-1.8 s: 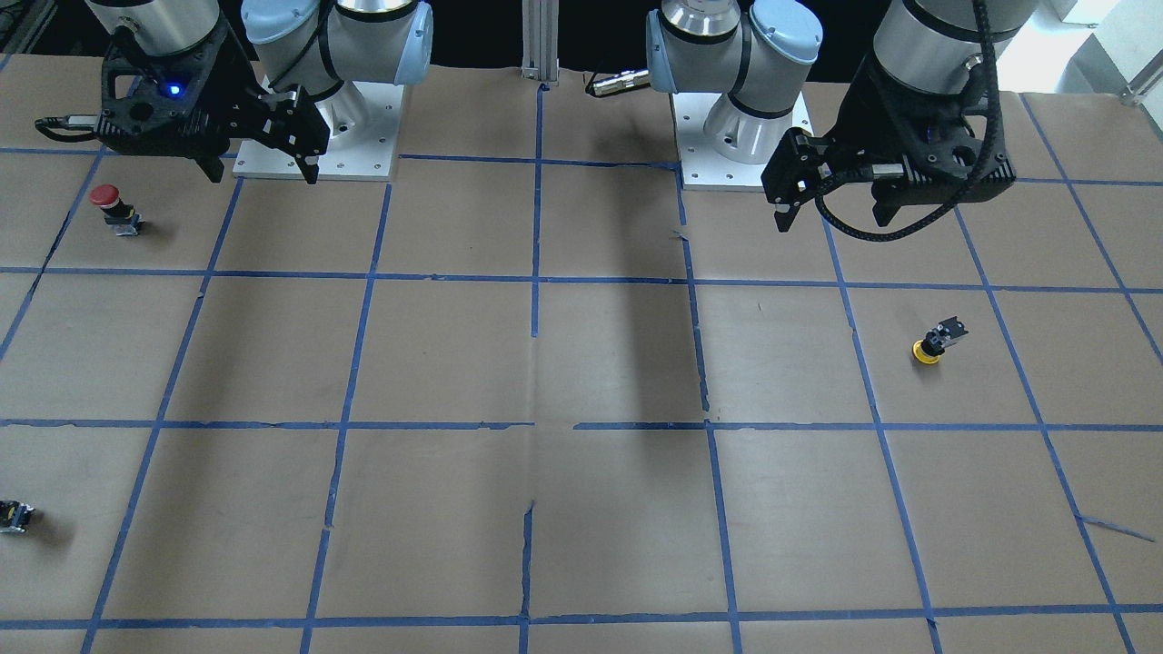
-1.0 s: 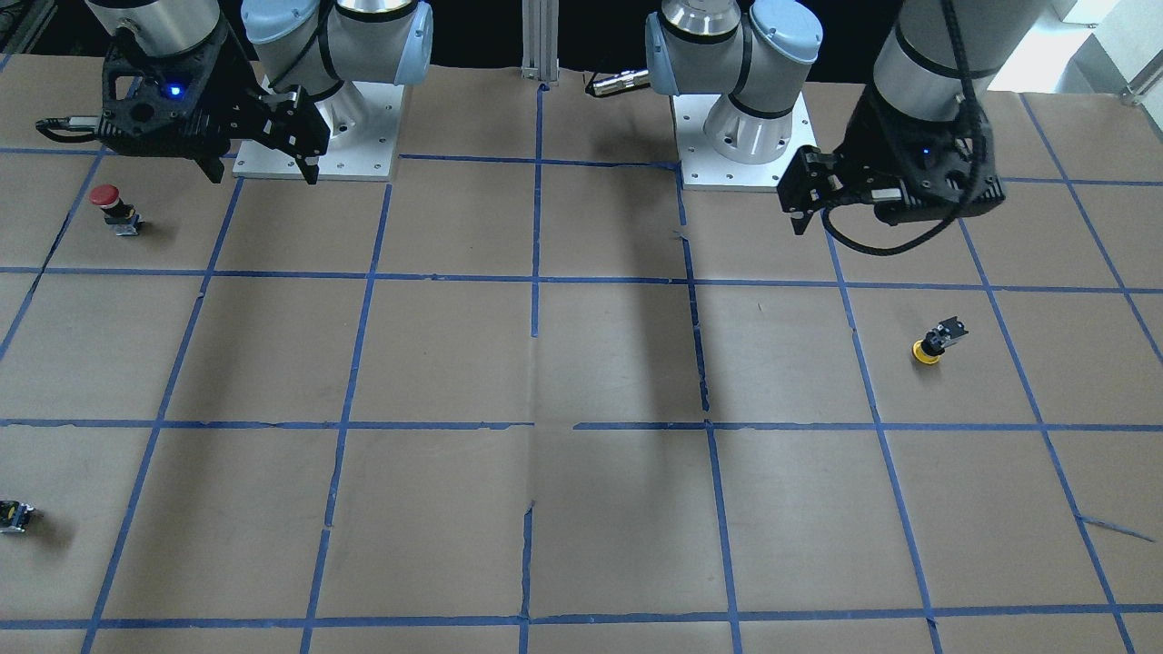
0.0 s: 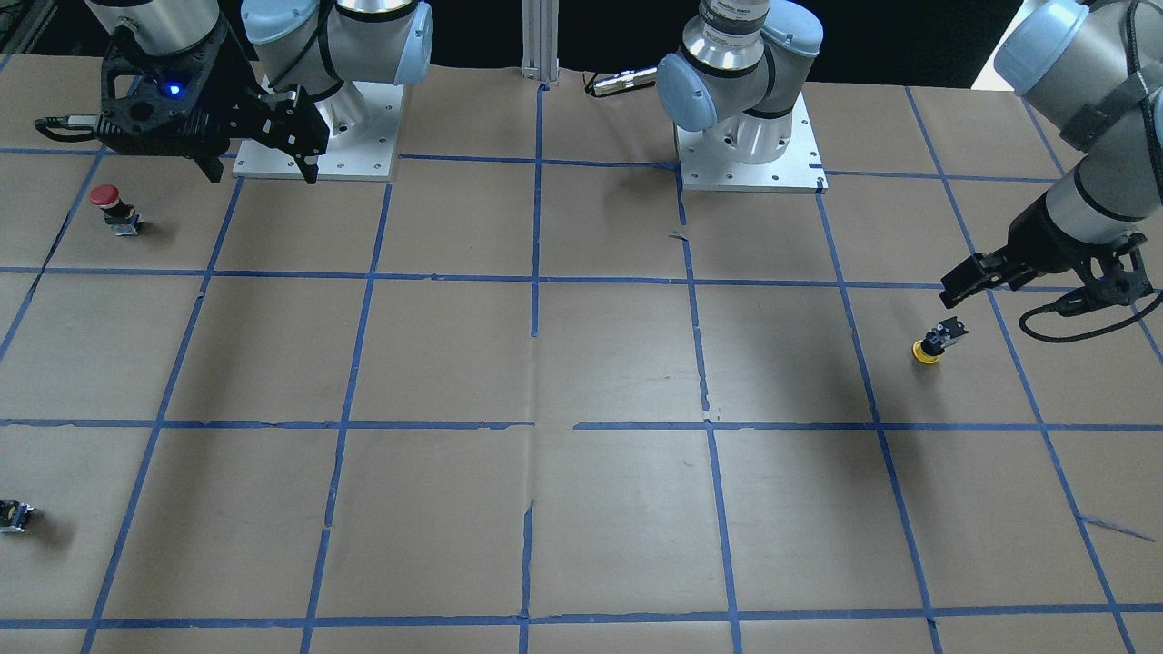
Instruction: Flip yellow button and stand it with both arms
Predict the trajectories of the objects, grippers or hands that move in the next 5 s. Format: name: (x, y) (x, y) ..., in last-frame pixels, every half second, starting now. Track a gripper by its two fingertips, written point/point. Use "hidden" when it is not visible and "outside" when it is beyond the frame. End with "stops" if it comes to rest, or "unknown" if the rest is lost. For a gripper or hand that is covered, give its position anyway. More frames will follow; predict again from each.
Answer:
yellow push button: (938, 342) (938, 342) (938, 342) (938, 342) (938, 342) (907, 334) (856, 322) (804, 309) (703, 229) (592, 136) (490, 51)
robot's left gripper: (1005, 284)/(945, 301) (988, 297)/(934, 309) (980, 319)/(928, 329) (973, 328)/(923, 336) (965, 330)/(922, 337) (961, 336)/(939, 340) (957, 348)/(935, 347) (843, 319)/(822, 305) (670, 219)/(651, 185) (553, 122)/(537, 71) (511, 75)/(502, 15)
robot's right gripper: (315, 180)/(229, 178) (315, 180)/(229, 178) (315, 180)/(230, 178) (314, 182)/(229, 180) (312, 185)/(227, 182) (310, 186)/(225, 182) (311, 187)/(227, 182) (348, 183)/(290, 155) (364, 196)/(349, 140) (367, 210)/(378, 136) (362, 188)/(389, 103)

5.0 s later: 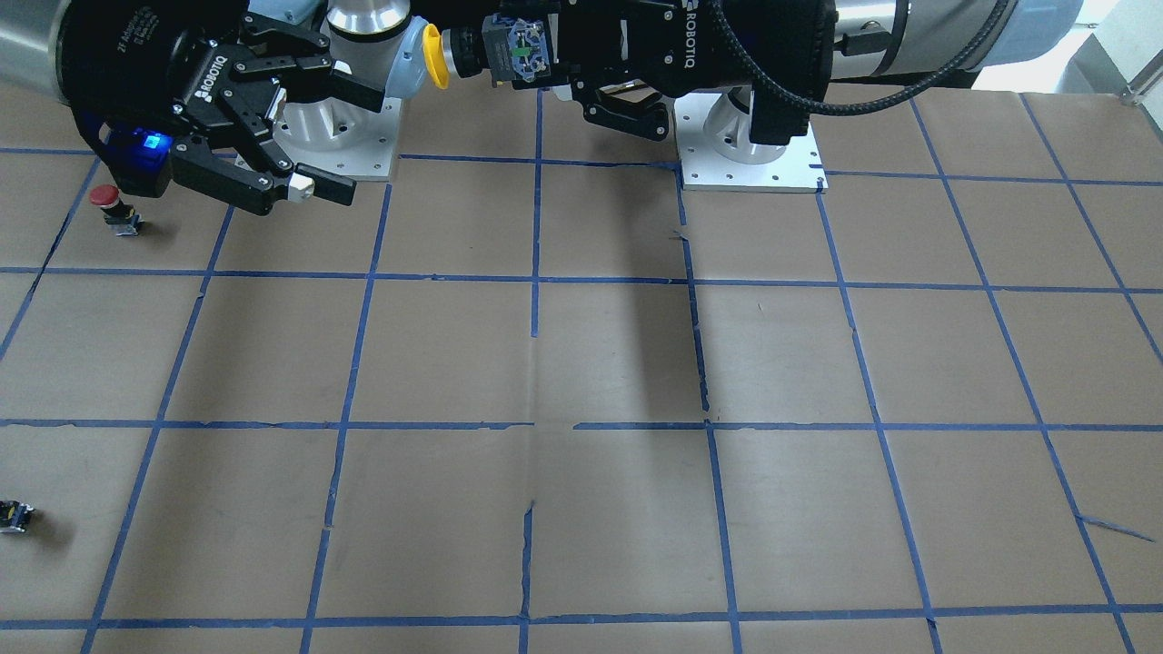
yellow push button: (491, 51) (484, 49) (483, 57) (482, 65) (481, 58) (480, 51) (481, 45) (483, 42) (486, 38) (477, 42) (444, 75)
robot's left gripper: (513, 77)/(503, 17) (505, 70)/(497, 14) (502, 76)/(495, 20) (501, 84)/(495, 29) (500, 81)/(494, 27) (498, 70)/(493, 14) (498, 71)/(493, 15) (498, 69)/(493, 13) (499, 75)/(493, 18) (513, 98)/outside (528, 111)/outside
robot's right gripper: (362, 193)/(388, 108) (373, 123)/(404, 42) (414, 95)/(439, 13) (422, 103)/(446, 18) (428, 112)/(450, 25) (453, 103)/(470, 17) (455, 82)/outside (463, 72)/(477, 6) (472, 56)/(481, 16) (470, 55)/(479, 19) (406, 91)/(421, 53)

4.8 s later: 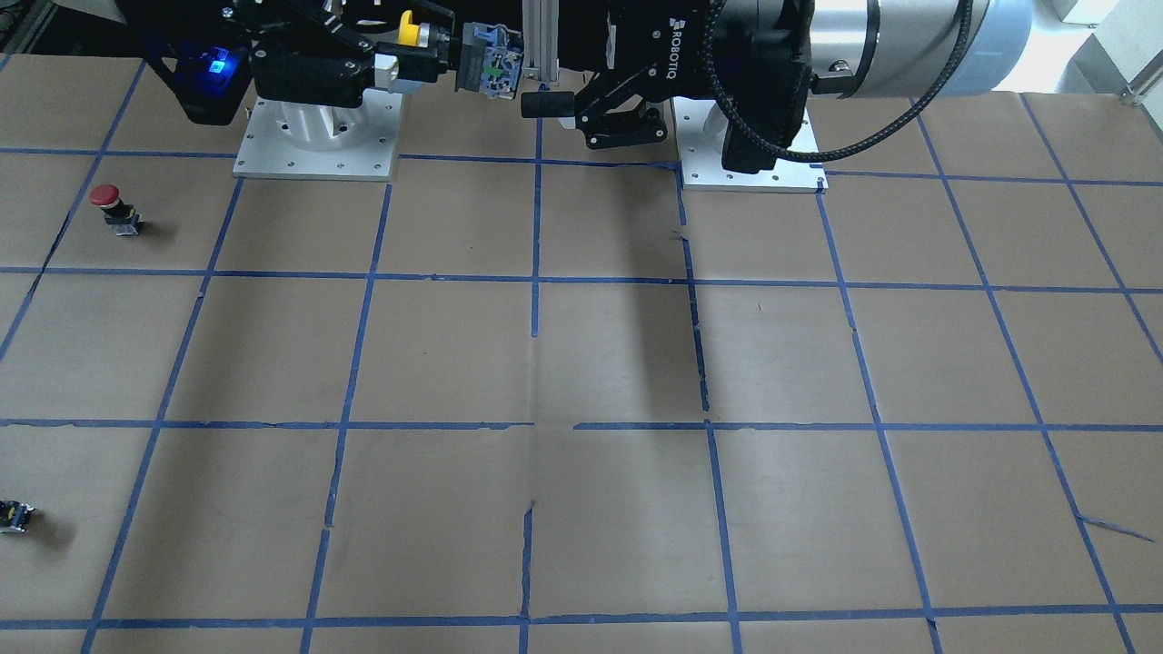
yellow push button: (463, 51) (409, 117) (351, 182) (257, 232) (166, 277) (95, 295) (56, 311) (52, 325) (64, 340) stops
robot's left gripper: (520, 103)/outside (558, 146)/(534, 40) (673, 245)/(629, 181) (805, 315)/(735, 284) (832, 308)/(743, 292) (813, 232)/(726, 221) (823, 230)/(738, 228) (832, 240)/(749, 232) stops
robot's right gripper: (444, 73)/(456, 36) (370, 120)/(387, 83) (339, 193)/(355, 162) (267, 255)/(264, 235) (189, 269)/(165, 260) (120, 282)/(87, 287) (71, 297)/(38, 312) (79, 324)/(54, 345) (85, 329)/(62, 351) (82, 320)/(62, 343) (87, 318)/(67, 341)

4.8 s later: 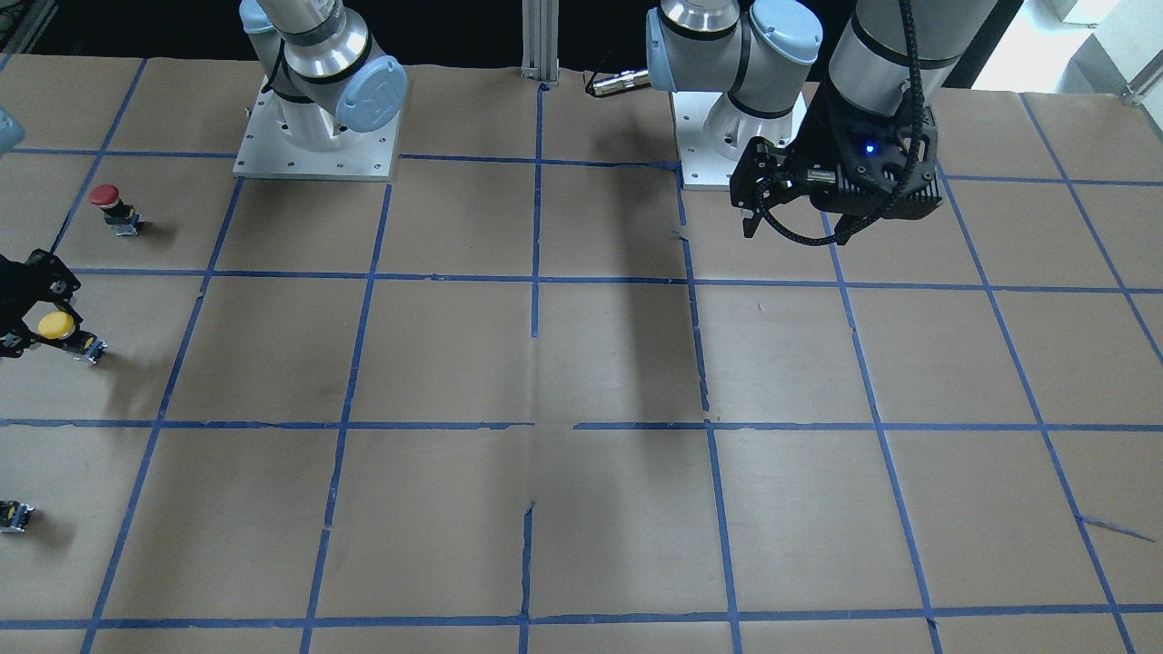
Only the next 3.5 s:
robot's right gripper: (85, 319)/(66, 341) (89, 318)/(69, 342) (88, 299)/(42, 350) (77, 257)/(7, 300) (154, 240)/(69, 265) (282, 217)/(195, 222) (329, 190)/(245, 184) (325, 178)/(238, 171)

